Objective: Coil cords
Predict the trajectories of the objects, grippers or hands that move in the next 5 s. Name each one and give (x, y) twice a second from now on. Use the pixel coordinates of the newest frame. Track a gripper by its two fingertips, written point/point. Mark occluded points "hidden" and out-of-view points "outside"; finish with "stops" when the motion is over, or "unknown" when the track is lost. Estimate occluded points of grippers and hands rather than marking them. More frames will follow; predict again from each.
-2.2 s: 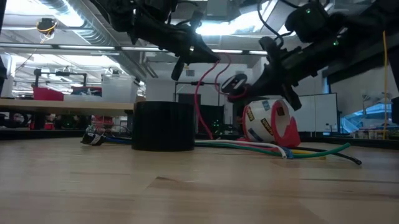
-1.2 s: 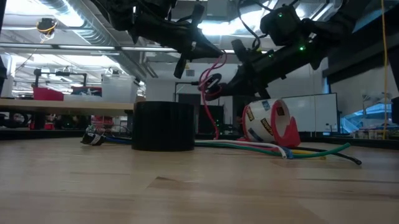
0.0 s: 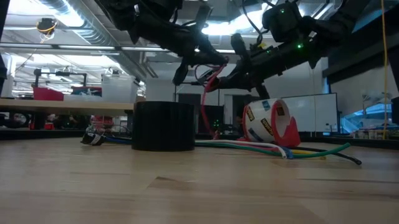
black wire spool: (209, 80) (208, 79) (208, 72) (211, 71) (216, 68) (225, 70) (234, 78) (237, 82) stops
red cord: (208, 100) (211, 99) (208, 99) (201, 105) (192, 108) (192, 110) (199, 112) (205, 114) stops
robot's left gripper: (228, 64)/(228, 64) (227, 58)/(227, 58) (226, 61)/(226, 61) (223, 69)/(223, 69) (199, 84)/(199, 84) (184, 100)/(184, 100) (190, 92)/(190, 92) (203, 122)/(206, 120) (191, 133)/(196, 131) (178, 141)/(183, 139) (182, 129)/(183, 129)
robot's right gripper: (219, 87)/(219, 87) (218, 87)/(218, 87) (215, 78)/(215, 78) (217, 80)/(217, 80) (223, 77)/(223, 77) (232, 75)/(232, 75) (244, 88)/(244, 88) stops

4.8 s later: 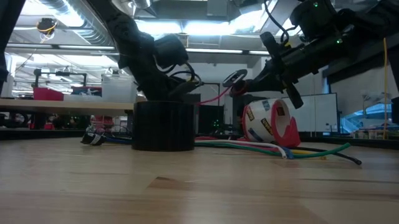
black wire spool: (237, 83) (235, 88) (233, 93) (233, 97) (240, 98) (244, 100) (246, 102) (247, 103) (245, 103) (256, 91) (275, 75)
red cord: (204, 114) (201, 112) (198, 110) (196, 108) (203, 109) (210, 111) (210, 113) (219, 123) (227, 127) (236, 126) (243, 117)
robot's left gripper: (181, 136)/(182, 135) (188, 119)/(188, 119) (203, 99)/(203, 99) (210, 100)/(210, 100) (225, 91)/(225, 91) (231, 101)/(231, 101) (224, 108)/(224, 108) (213, 118)/(216, 114) (202, 125)/(204, 124) (204, 121)/(205, 120) (194, 114)/(194, 113)
robot's right gripper: (246, 90)/(247, 91) (247, 93)/(247, 93) (247, 111)/(247, 112) (242, 105)/(242, 105) (245, 106)/(245, 106) (250, 112)/(251, 113) (254, 115)/(254, 115) (253, 114)/(254, 114) (253, 115)/(253, 115) (256, 103)/(256, 103) (282, 82)/(282, 82)

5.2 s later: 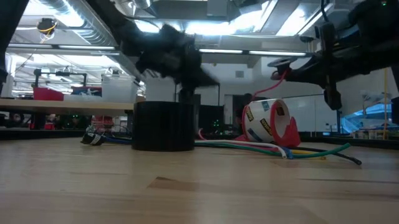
black wire spool: (282, 68) (283, 60) (283, 51) (284, 42) (285, 41) (286, 39) stops
red cord: (245, 112) (250, 107) (255, 103) (259, 98) stops
robot's left gripper: (218, 84)/(218, 82) (236, 68)/(237, 66) (242, 64)/(242, 63) (243, 68)/(246, 60) (256, 64)/(260, 54) (261, 54)/(264, 46) (271, 56)/(274, 48) (263, 66)/(265, 59) (264, 58)/(265, 49) (271, 50)/(272, 42) (272, 48)/(273, 45)
robot's right gripper: (285, 79)/(285, 79) (285, 69)/(285, 69) (287, 55)/(287, 56) (288, 55)/(288, 55) (289, 54)/(289, 54) stops

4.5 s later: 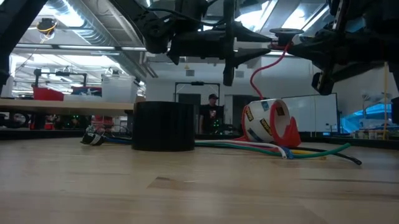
black wire spool: (285, 39) (287, 37) (285, 39) (282, 45) (274, 46) (267, 43) (270, 42) (273, 42) (275, 42) (271, 45) (267, 48)
robot's left gripper: (271, 50)/(272, 42) (272, 48)/(273, 45) (270, 50)/(270, 50) (266, 53)/(266, 53) (257, 51)/(257, 51) (252, 45)/(252, 45) (257, 43)/(257, 43) (257, 44)/(257, 44) (258, 41)/(258, 41) (257, 44)/(257, 44) (238, 53)/(238, 47)
robot's right gripper: (288, 52)/(288, 52) (288, 52)/(288, 52) (288, 52)/(288, 52) (291, 45)/(290, 52) (295, 55)/(294, 64) (296, 53)/(295, 62) (291, 49)/(289, 59) (289, 45)/(287, 54) (282, 49)/(280, 58) (280, 51)/(279, 53) (275, 56)/(275, 56)

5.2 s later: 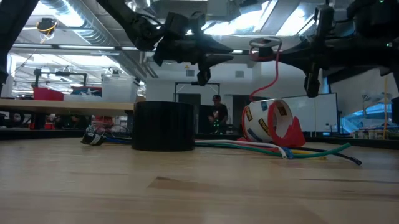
black wire spool: (265, 49) (266, 44) (267, 39) (269, 34) (270, 29) (270, 27) stops
red cord: (255, 100) (255, 98) (258, 96) (260, 93) (261, 92) (259, 90) (259, 88) (259, 88) (261, 86) (261, 86) (256, 88)
robot's left gripper: (234, 57)/(234, 52) (249, 62)/(250, 56) (250, 76)/(255, 71) (255, 94)/(261, 93) (253, 96)/(259, 94) (258, 95)/(265, 93) (261, 93)/(268, 90) (254, 103)/(262, 100) (257, 89)/(264, 85) (261, 86)/(264, 85) (262, 88)/(262, 88)
robot's right gripper: (272, 58)/(272, 59) (273, 52)/(273, 52) (273, 50)/(273, 50) (274, 40)/(274, 40) (275, 39)/(275, 39) (275, 37)/(275, 37) (276, 33)/(276, 33) stops

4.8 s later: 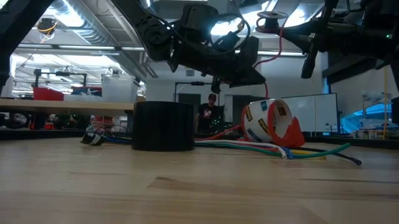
black wire spool: (271, 22) (270, 26) (266, 57) (265, 76) (263, 68) (260, 52) (259, 41) (259, 39) (259, 37) (259, 34) (260, 31)
red cord: (261, 85) (249, 91) (244, 107) (246, 115) (247, 108) (247, 97) (245, 94) (246, 92) (245, 91) stops
robot's left gripper: (264, 82)/(264, 81) (243, 111)/(244, 111) (221, 105)/(221, 105) (220, 105)/(220, 105) (221, 105)/(224, 103) (232, 98)/(232, 101) (237, 106)/(239, 109) (246, 107)/(252, 108) (246, 112)/(247, 112) (245, 113)/(246, 113) (233, 125)/(237, 125)
robot's right gripper: (276, 32)/(276, 33) (276, 33)/(276, 33) (272, 62)/(272, 62) (278, 92)/(278, 92) (274, 79)/(274, 79) (268, 59)/(268, 59) (266, 50)/(266, 50) (266, 47)/(266, 47) (266, 46)/(266, 46) (266, 42)/(266, 42) (266, 42)/(266, 42)

